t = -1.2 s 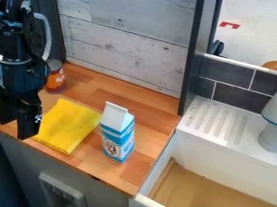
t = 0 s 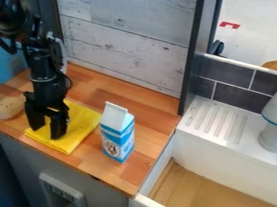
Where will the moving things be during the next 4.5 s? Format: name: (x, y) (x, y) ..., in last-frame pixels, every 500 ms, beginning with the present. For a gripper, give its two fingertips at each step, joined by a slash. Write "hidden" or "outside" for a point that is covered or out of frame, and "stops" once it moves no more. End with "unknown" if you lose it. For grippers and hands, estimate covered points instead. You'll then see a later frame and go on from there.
yellow folded cloth: (64, 125) (73, 117) (89, 103) (104, 97) (116, 94) (109, 101) stops
black robot gripper: (38, 129)/(56, 138) (49, 120)/(67, 129) (66, 107)/(84, 115) (82, 101)/(99, 109) (93, 99)/(111, 105) (84, 91)/(103, 100) (80, 62)/(101, 75) (77, 40)/(100, 55) (80, 43)/(103, 58) (81, 45)/(106, 60)

